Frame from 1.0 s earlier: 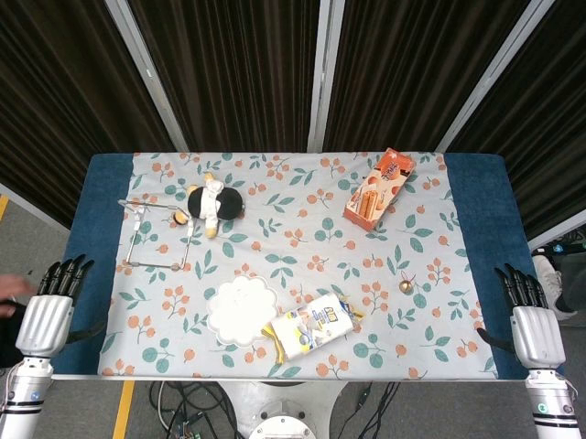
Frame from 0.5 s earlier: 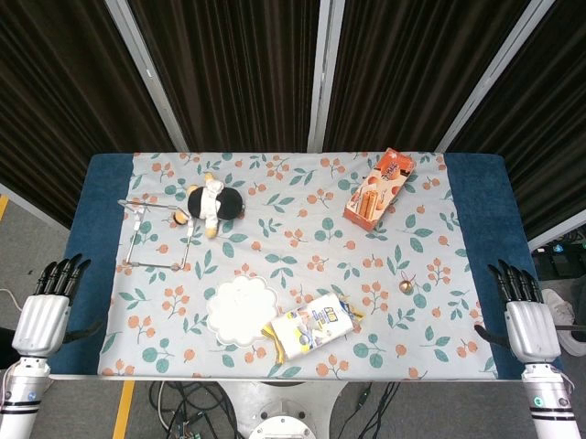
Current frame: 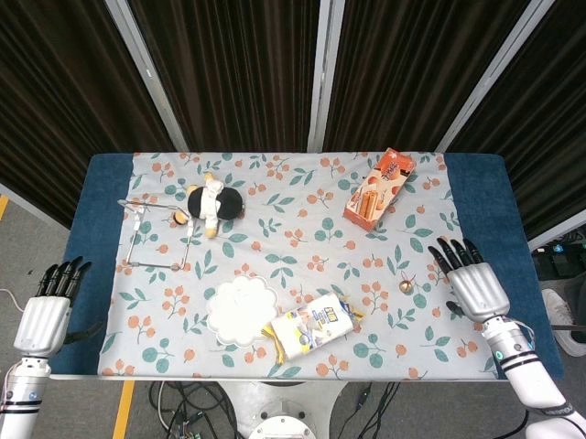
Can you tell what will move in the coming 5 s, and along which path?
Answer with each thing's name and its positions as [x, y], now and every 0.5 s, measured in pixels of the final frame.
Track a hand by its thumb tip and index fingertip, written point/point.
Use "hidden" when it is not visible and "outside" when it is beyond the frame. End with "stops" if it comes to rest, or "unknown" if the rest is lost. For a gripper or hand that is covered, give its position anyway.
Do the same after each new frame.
small gold bell: [406, 286] [406, 286] [406, 286] [406, 286] [406, 286] [406, 286] [406, 286] [406, 286] [406, 286] [405, 286] [405, 272]
right robot hand: [447, 303]/[428, 247] [415, 291]/[392, 249] [406, 291]/[386, 259] [405, 287]/[392, 267] [406, 287]/[396, 269] [406, 286]/[398, 271] [406, 283]/[400, 273] [405, 281]/[401, 274] [405, 280]/[401, 274] [404, 278]/[401, 274] [406, 265]/[403, 260]

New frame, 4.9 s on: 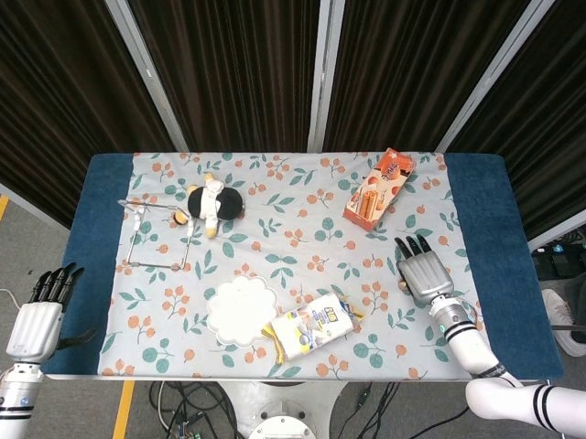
small gold bell: [404, 284] [408, 220] [396, 215] [406, 214] [419, 216] [409, 220] [442, 207] [417, 255] [434, 252] [421, 272] [411, 280]
left robot hand: [96, 330]/[84, 268] [97, 330]/[86, 268] [98, 330]/[87, 268] [101, 330]/[90, 268] [105, 330]/[94, 269] stops
right robot hand: [403, 275]/[400, 272] [417, 222]/[415, 216] [405, 215]/[403, 209] [414, 215]/[412, 209] [425, 217]/[424, 211] [418, 222]/[417, 217] [449, 209]/[449, 202] [423, 253]/[421, 248] [439, 251]/[438, 245] [425, 270]/[422, 264] [411, 276]/[408, 270]
bystander's hand: outside outside outside outside [5, 263]/[11, 256] [16, 293]/[24, 289] outside outside outside outside outside

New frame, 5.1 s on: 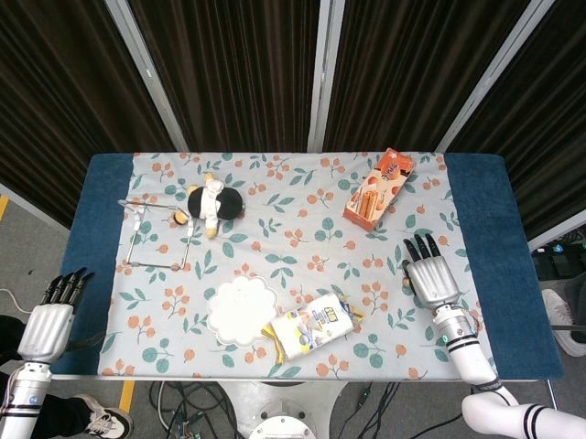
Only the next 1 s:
right robot hand: [408, 277]/[406, 271] [409, 277]/[407, 272] [415, 287]/[403, 252]

